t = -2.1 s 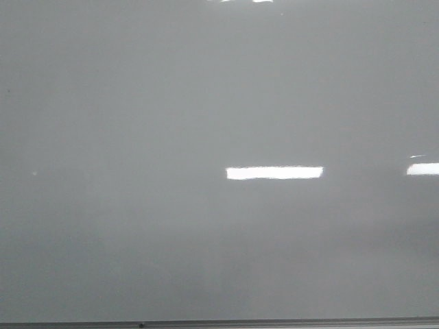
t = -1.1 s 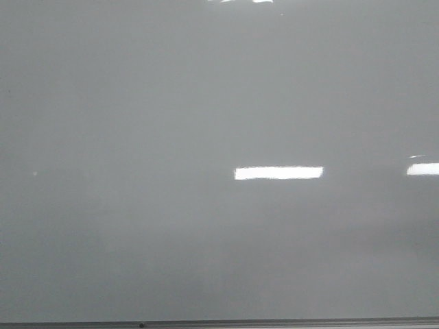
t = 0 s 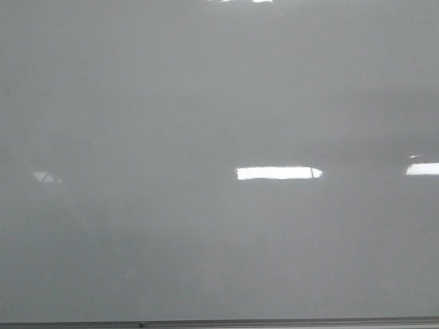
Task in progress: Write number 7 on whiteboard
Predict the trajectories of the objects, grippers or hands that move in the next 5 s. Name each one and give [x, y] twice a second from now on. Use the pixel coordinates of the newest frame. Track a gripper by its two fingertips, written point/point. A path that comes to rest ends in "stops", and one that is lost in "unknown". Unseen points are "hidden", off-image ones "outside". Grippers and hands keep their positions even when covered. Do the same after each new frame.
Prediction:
black and white marker with red attachment: hidden hidden hidden hidden hidden hidden hidden hidden [20, 34] [68, 68] [80, 67]
robot's left gripper: outside outside outside outside outside outside outside outside outside [49, 76]/[44, 87] [75, 60]/[71, 71]
robot's right gripper: outside outside outside outside outside outside outside outside outside [331, 60]/[341, 49] [134, 27]/[184, 27]

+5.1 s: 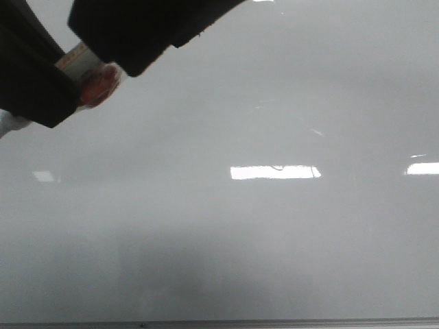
black and white marker with red attachment: [81, 66] [138, 59] [195, 53] [240, 47] [226, 47] [212, 47] [207, 64] [242, 95] [231, 80] [189, 74] [139, 55]
robot's left gripper: [77, 58]/[73, 69] [90, 44]/[88, 54] [101, 28]/[99, 41] outside outside outside outside outside outside outside [104, 50]/[101, 74]
robot's right gripper: [111, 28]/[167, 30] [107, 24]/[142, 28] [115, 19]/[134, 21] [302, 23]/[314, 24] [324, 12]/[337, 14] [218, 35]/[230, 39] [217, 54]/[229, 57] [262, 63]/[274, 66] [242, 125]/[253, 126] [219, 54]/[226, 53] [174, 53]/[182, 50]

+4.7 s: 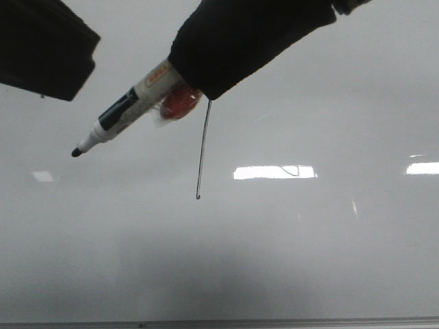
black and white marker with red attachment: [163, 80] [121, 38] [120, 37] [102, 36] hidden hidden hidden hidden hidden hidden hidden
robot's left gripper: [82, 5]/[85, 24] [108, 48]/[107, 70] [115, 46]/[115, 55] [99, 39]/[102, 42] outside outside outside outside outside outside outside
robot's right gripper: [194, 66]/[201, 63] [161, 10]/[170, 11] [161, 14]/[169, 15] outside outside outside outside stops

